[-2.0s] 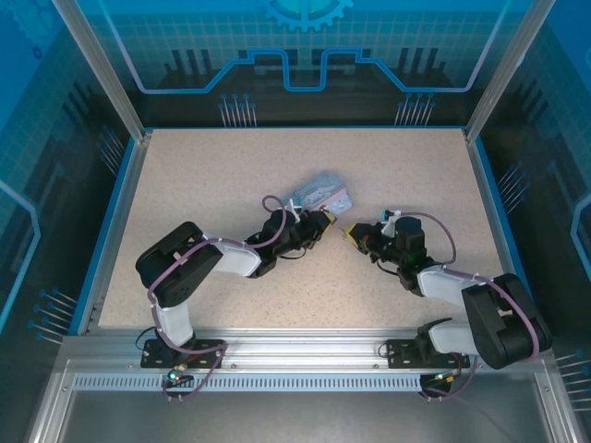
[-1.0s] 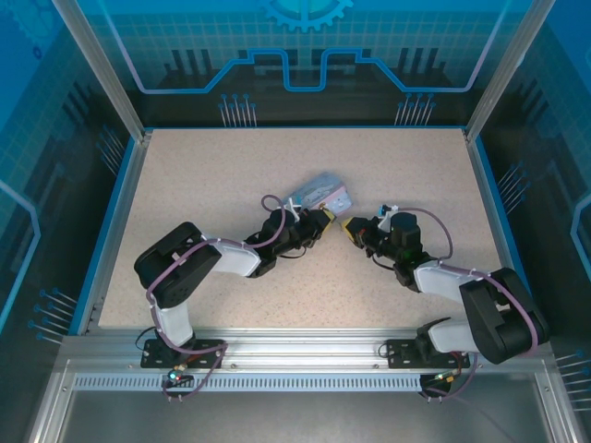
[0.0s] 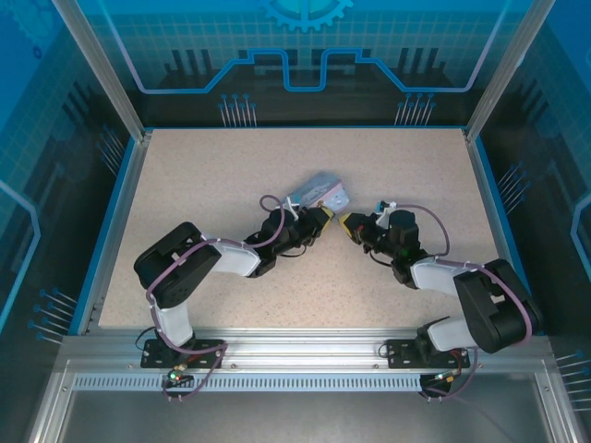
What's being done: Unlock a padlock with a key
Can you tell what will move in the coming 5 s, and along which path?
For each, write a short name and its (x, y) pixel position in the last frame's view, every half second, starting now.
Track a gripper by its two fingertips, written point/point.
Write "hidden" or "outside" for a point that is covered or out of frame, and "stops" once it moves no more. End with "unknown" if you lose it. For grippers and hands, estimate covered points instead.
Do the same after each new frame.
light blue tin box: (317, 198) (315, 197) (313, 195) (311, 194) (308, 194) (306, 194) (306, 194) (304, 195) (306, 197) stops
small metal key: (338, 220) (335, 215) (331, 211) (331, 213) (331, 216) (330, 218) (330, 221) (327, 223) stops
robot's right gripper: (344, 216)/(344, 217) (341, 210)/(341, 211) (336, 205)/(336, 205) (334, 202)/(335, 206) (342, 196)/(348, 212) (340, 213)/(358, 212) (342, 223)/(357, 216) (337, 230)/(351, 222) (330, 236)/(344, 227) (328, 233)/(341, 223) (327, 231)/(339, 222)

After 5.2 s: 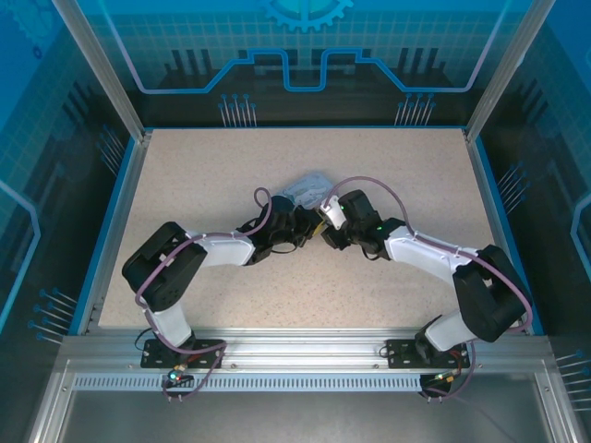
robot's left gripper: (322, 216)/(323, 215) (322, 216)/(323, 214) (323, 215)/(324, 213) (322, 212)/(323, 210) (321, 213)/(322, 211) (320, 213)/(321, 212) (319, 214)/(320, 212) (318, 214)/(319, 213) (319, 211)/(320, 210) (314, 222)/(317, 219) (299, 237)/(320, 226)
robot's right gripper: (328, 229)/(339, 222) (329, 224)/(331, 223) (329, 225)/(330, 224) (330, 218)/(337, 216) (327, 227)/(337, 222) (328, 230)/(338, 223) (325, 226)/(331, 221) (326, 224)/(326, 223) (321, 222)/(328, 221) (337, 219)/(349, 220) (335, 223)/(349, 226)

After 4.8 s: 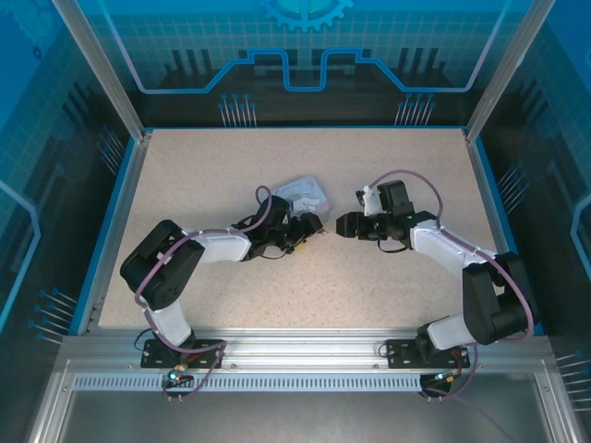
light blue tin box: (298, 202) (296, 203) (293, 203) (290, 203) (289, 203) (289, 203) (289, 203) (289, 203) (289, 203) (289, 203) (285, 200)
small blue padlock: (316, 226) (315, 230) (313, 228) (311, 226) (309, 224) hidden hidden hidden hidden (307, 221) (305, 219)
small metal key: (323, 233) (320, 235) (318, 234) (316, 233) (314, 230) hidden hidden hidden hidden (316, 224) (313, 223)
robot's left gripper: (306, 234)/(322, 223) (293, 231)/(317, 220) (265, 217)/(288, 204) (255, 220)/(278, 207) stops
robot's right gripper: (338, 225)/(351, 228) (329, 225)/(342, 227) (320, 228)/(334, 228) (299, 213)/(312, 214) (307, 215)/(321, 215) (307, 234)/(322, 228) (308, 230)/(323, 224) (310, 228)/(318, 224) (305, 231)/(307, 230) (321, 229)/(330, 227) (309, 205)/(318, 205)

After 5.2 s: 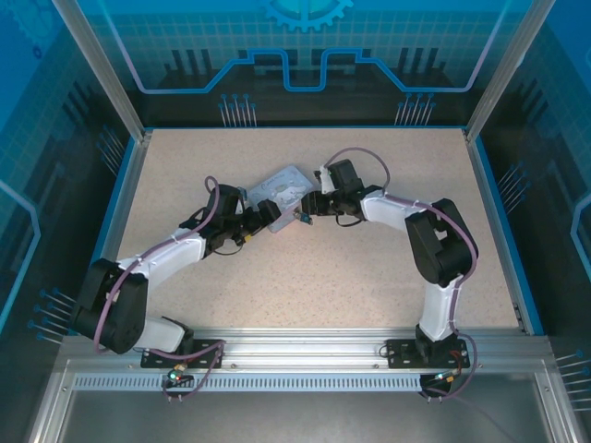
small blue padlock: (304, 217) (302, 217) (298, 219) (295, 223) stops
small metal key: (310, 222) hidden hidden (298, 233) (298, 233) (298, 233) (297, 233) (294, 233) stops
robot's right gripper: (305, 204)/(315, 204) (301, 211)/(314, 213) (296, 214)/(307, 216) (295, 227)/(305, 228) (297, 216)/(309, 217) (298, 221)/(306, 222) (297, 222)/(303, 224) (294, 226)/(300, 226) stops

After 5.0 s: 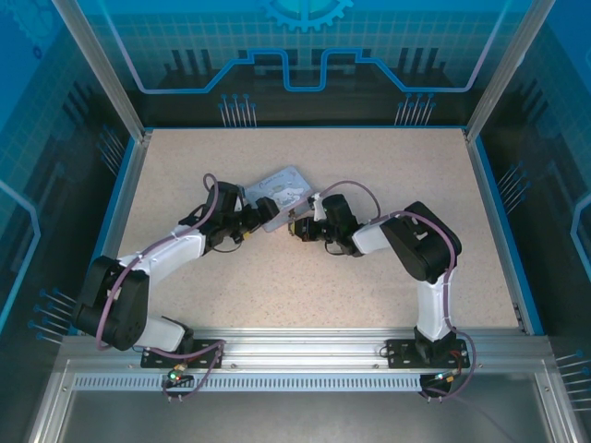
small blue padlock: (292, 223) (290, 228) (290, 228) (291, 224) (292, 217) (311, 206) (332, 209) (353, 223) (363, 235) stops
small metal key: (292, 234) (289, 237) (287, 238) (286, 234) (289, 227) (307, 216) (328, 220) (348, 233) (356, 241) stops
robot's left gripper: (251, 221)/(275, 207) (233, 212)/(261, 199) (231, 218)/(260, 207) (233, 217)/(262, 206) (236, 216)/(264, 204) (238, 216)/(265, 204) (234, 216)/(263, 205) (226, 208)/(255, 196) (223, 210)/(252, 197) (221, 208)/(251, 196) (202, 201)/(235, 192)
robot's right gripper: (295, 225)/(296, 225) (293, 229)/(294, 229) (293, 228)/(293, 229) (292, 225)/(293, 225) (296, 215)/(296, 216) (320, 204)/(320, 204) (337, 209)/(337, 210) (357, 225)/(357, 225) (371, 225)/(380, 241) (386, 220)/(403, 241) (407, 210)/(430, 233)

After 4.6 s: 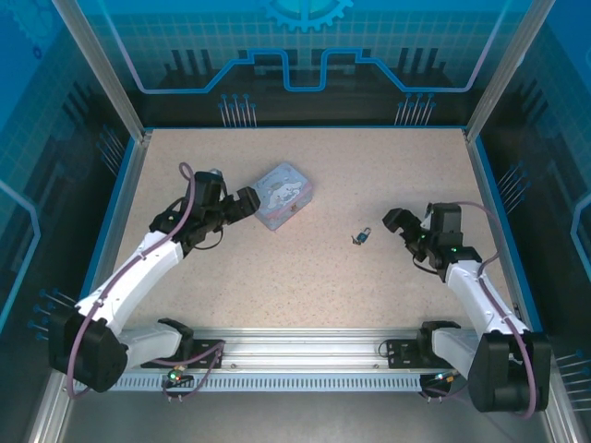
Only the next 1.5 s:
robot's left gripper: (220, 207)/(250, 195) (197, 202)/(231, 194) (186, 212)/(221, 209) (187, 211)/(220, 211)
robot's right gripper: (391, 217)/(409, 239) (412, 210)/(435, 233) (427, 203)/(458, 221) (412, 207)/(444, 217)

